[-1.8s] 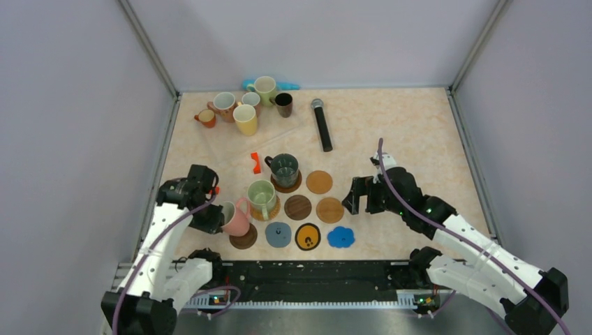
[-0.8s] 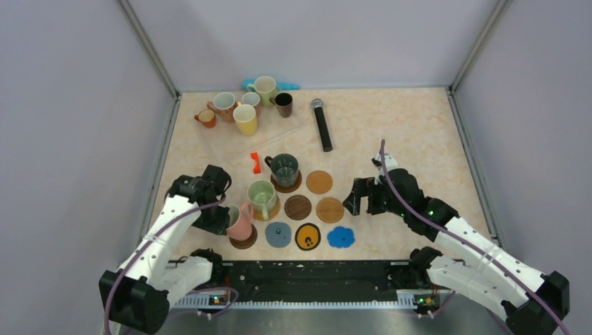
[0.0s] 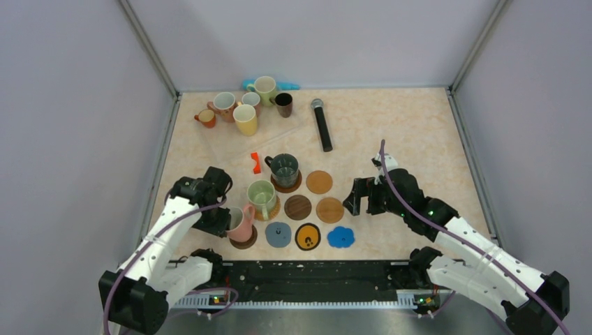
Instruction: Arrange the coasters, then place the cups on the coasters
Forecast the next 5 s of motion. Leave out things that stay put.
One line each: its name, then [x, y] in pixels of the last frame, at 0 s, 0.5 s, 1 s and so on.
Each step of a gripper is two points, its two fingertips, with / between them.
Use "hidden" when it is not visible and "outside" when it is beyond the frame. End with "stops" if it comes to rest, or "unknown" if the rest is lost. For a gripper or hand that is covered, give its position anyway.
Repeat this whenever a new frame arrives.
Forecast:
yellow mug: [245, 119] [245, 119] [245, 119] [245, 119] [245, 119] [245, 120] [245, 120] [245, 121] [246, 124] [251, 114] [284, 129]
robot's left gripper: [224, 236]/[226, 231] [223, 235]/[227, 227] [223, 235]/[229, 221] [216, 227]/[223, 209] [207, 168]/[220, 155] [217, 129]/[227, 121] [229, 119]/[237, 112] [232, 124]/[237, 120] [234, 128]/[235, 127] [233, 117]/[233, 117] [270, 128]/[271, 128]
robot's right gripper: [344, 202]/[368, 198] [344, 202]/[368, 198] [344, 202]/[368, 198] [344, 203]/[367, 198] [343, 204]/[366, 199] [341, 204]/[365, 199] [339, 202]/[363, 199] [338, 200]/[362, 196] [338, 199]/[362, 195] [340, 191]/[364, 189] [347, 189]/[372, 189]

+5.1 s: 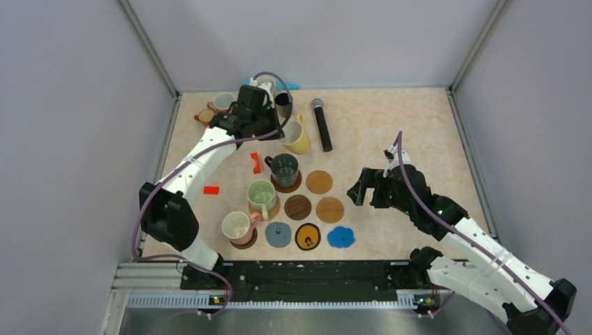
yellow mug: [295, 136] [313, 154] [320, 166] [321, 169] stops
robot's left gripper: [281, 134]/[282, 134] [302, 150]/[303, 150] [311, 159]/[312, 159] [312, 161]/[313, 162] [312, 162]/[313, 162] [310, 164]/[311, 164] [310, 164]/[313, 165] [299, 154]/[322, 164] [254, 111]/[284, 114] [201, 114]/[214, 103] [213, 116]/[217, 109]

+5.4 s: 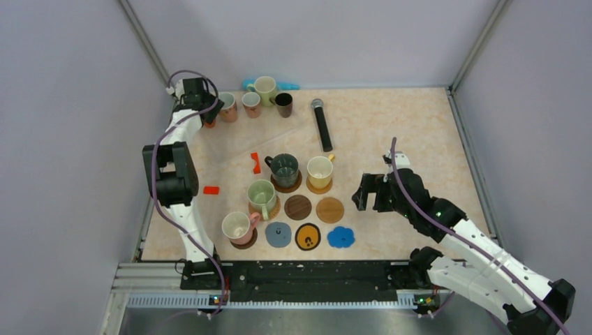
large salmon mug with white interior: [227, 106] [228, 107] [230, 108] [231, 112] [227, 114] [240, 117] [265, 134] [283, 156] [289, 172] [295, 189] [297, 195]
robot's left gripper: [215, 115]/[221, 105] [218, 115]/[223, 107] [220, 112]/[223, 108] [220, 115]/[220, 115] [212, 118]/[212, 117] [223, 118]/[224, 117] [256, 129]/[257, 129] [271, 158]/[272, 158] [276, 184]/[277, 184] [282, 184]/[283, 184] [285, 189]/[287, 189]

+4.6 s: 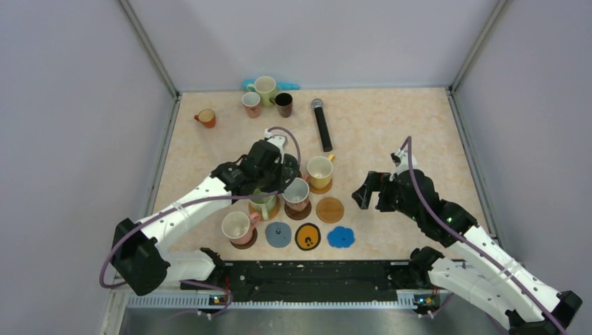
robot's left gripper: [284, 186]/[285, 186] [285, 188]/[287, 189] [286, 189]/[287, 189] [286, 189]/[287, 189] [286, 189]/[288, 189] [278, 173]/[295, 175] [234, 120]/[257, 114] [230, 107]/[241, 101] [239, 106]/[248, 101] [241, 108]/[247, 105] [241, 111]/[242, 111]

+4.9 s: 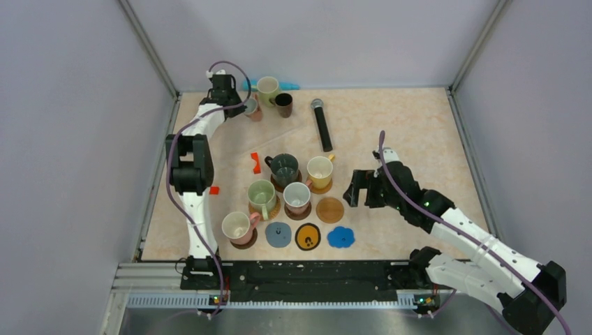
small salmon mug with white interior: [253, 109] [250, 112] [266, 124] [295, 141] [314, 169] [327, 192] [332, 200] stops
robot's left gripper: [242, 110]/[243, 110] [235, 114]/[237, 113] [251, 123]/[253, 123] [284, 138]/[285, 138] [301, 168]/[303, 168] [316, 185]/[318, 185] [324, 192]/[325, 193] stops
robot's right gripper: [345, 195]/[370, 193] [347, 193]/[372, 191] [350, 193]/[375, 191] [358, 193]/[384, 192] [365, 190]/[391, 190] [369, 188]/[395, 190] stops

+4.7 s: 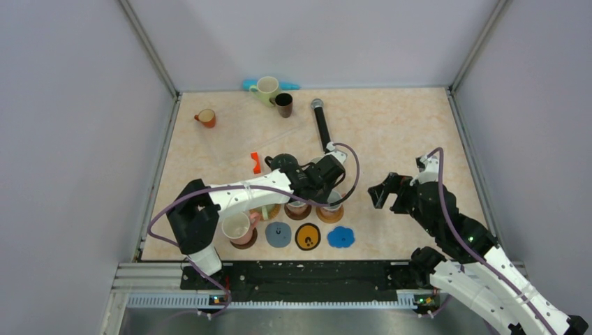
robot's left gripper: [322, 194]/[324, 195] [323, 195]/[325, 196] [314, 184]/[338, 195] [269, 133]/[298, 134] [232, 107]/[245, 98] [249, 95]/[258, 86] [255, 100]/[264, 91] [255, 97]/[260, 92] [255, 97]/[259, 92] [255, 96]/[256, 95] [253, 99]/[253, 99]

